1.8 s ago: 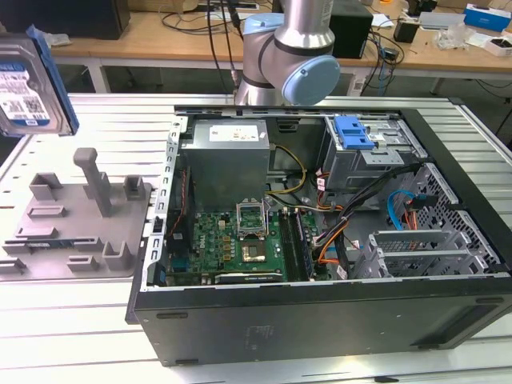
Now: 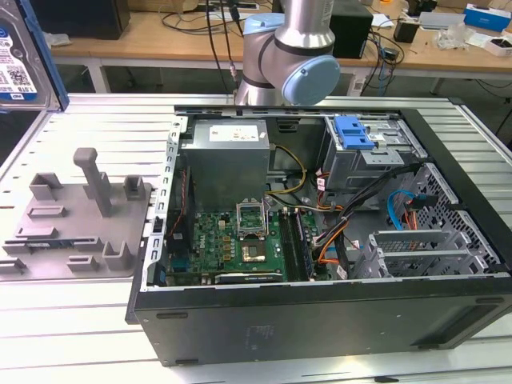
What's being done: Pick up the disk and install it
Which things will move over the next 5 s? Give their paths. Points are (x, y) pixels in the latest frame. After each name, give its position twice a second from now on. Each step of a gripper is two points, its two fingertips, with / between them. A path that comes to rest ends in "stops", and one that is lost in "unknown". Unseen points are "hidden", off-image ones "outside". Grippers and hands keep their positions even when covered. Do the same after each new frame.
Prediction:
hard disk in blue caddy: (6, 52) (17, 54) (30, 57) (44, 62) (58, 67) (75, 73) (94, 80) (114, 86) (135, 92) (158, 98) (180, 104)
gripper: outside outside outside (9, 32)/outside (23, 35)/(14, 45) (41, 40)/(33, 50) (65, 46)/(57, 57) (85, 51)/(78, 62) (104, 56)/(98, 68) (134, 64)/(129, 76) (155, 69)/(151, 82)

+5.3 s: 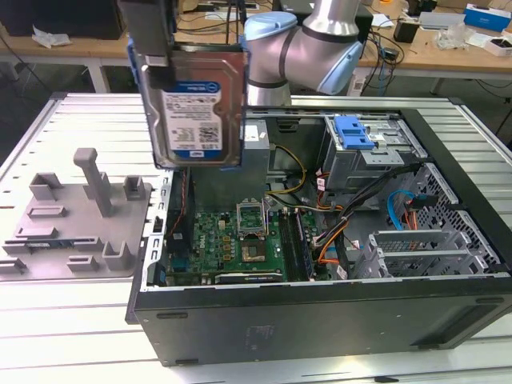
hard disk in blue caddy: (194, 107) (231, 117) (266, 126) (295, 134) (318, 140) (338, 146) (338, 147) (338, 147) (338, 147) (341, 149) (345, 156)
gripper: (171, 73)/(169, 86) (203, 80)/(202, 95) (241, 89)/(243, 104) (270, 96)/(274, 112) (296, 103)/(301, 120) (315, 108)/(321, 126) (315, 109)/(321, 126) (315, 109)/(322, 126) (315, 109)/(322, 126) (315, 109)/(322, 126) (323, 118)/(330, 137)

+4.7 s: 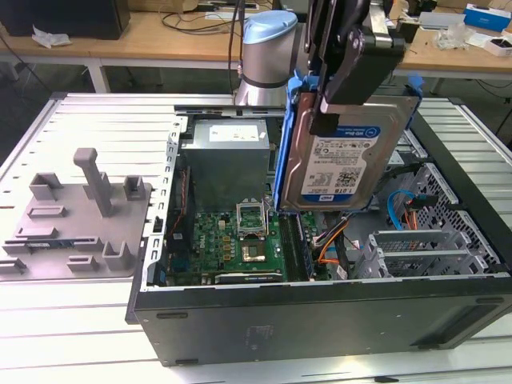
hard disk in blue caddy: (342, 150) (347, 160) (357, 167) (373, 170) (389, 172) (405, 174) (424, 176) (446, 177) (453, 178) (456, 179) (459, 179)
gripper: (317, 111)/(324, 129) (324, 122)/(331, 141) (330, 129)/(338, 149) (350, 132)/(359, 152) (367, 135)/(377, 154) (389, 137)/(400, 157) (409, 139)/(422, 159) (431, 141)/(445, 160) (443, 142)/(457, 161) stops

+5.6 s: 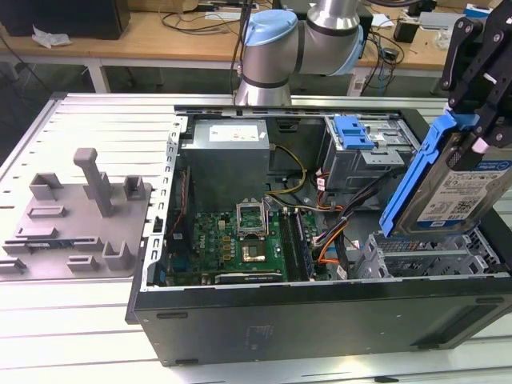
hard disk in blue caddy: (463, 180) (463, 181) (463, 181) (462, 182) (461, 184) (460, 186) (459, 187) (458, 188) (457, 190) (455, 192) (454, 193)
gripper: (447, 143)/(462, 162) (447, 143)/(463, 162) (447, 144)/(462, 163) (446, 146)/(461, 165) (446, 147)/(461, 167) (445, 149)/(460, 168) (444, 151)/(459, 170) (444, 152)/(458, 171) (443, 154)/(457, 174) (442, 156)/(456, 175) (440, 159)/(454, 178)

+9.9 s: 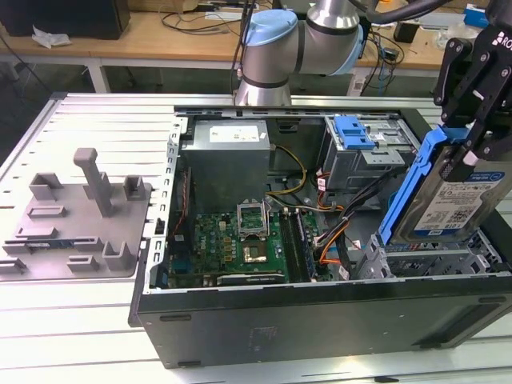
hard disk in blue caddy: (457, 190) (456, 191) (455, 193) (454, 195) (452, 198) (449, 202) (447, 205) (445, 207) (443, 210) (440, 214) (438, 218)
gripper: (441, 155)/(455, 173) (442, 156)/(456, 175) (440, 158)/(454, 177) (439, 161)/(452, 180) (437, 164)/(450, 182) (435, 167)/(448, 186) (433, 171)/(446, 190) (431, 174)/(444, 193) (429, 178)/(441, 197) (427, 183)/(439, 201) (425, 187)/(436, 206)

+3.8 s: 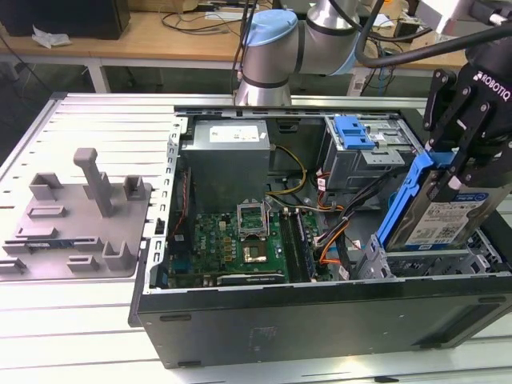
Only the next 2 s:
hard disk in blue caddy: (444, 209) (441, 213) (439, 216) (436, 220) (434, 223)
gripper: (430, 176)/(442, 195) (428, 181)/(440, 199) (426, 185)/(438, 204) (423, 190)/(435, 208) (422, 192)/(434, 211)

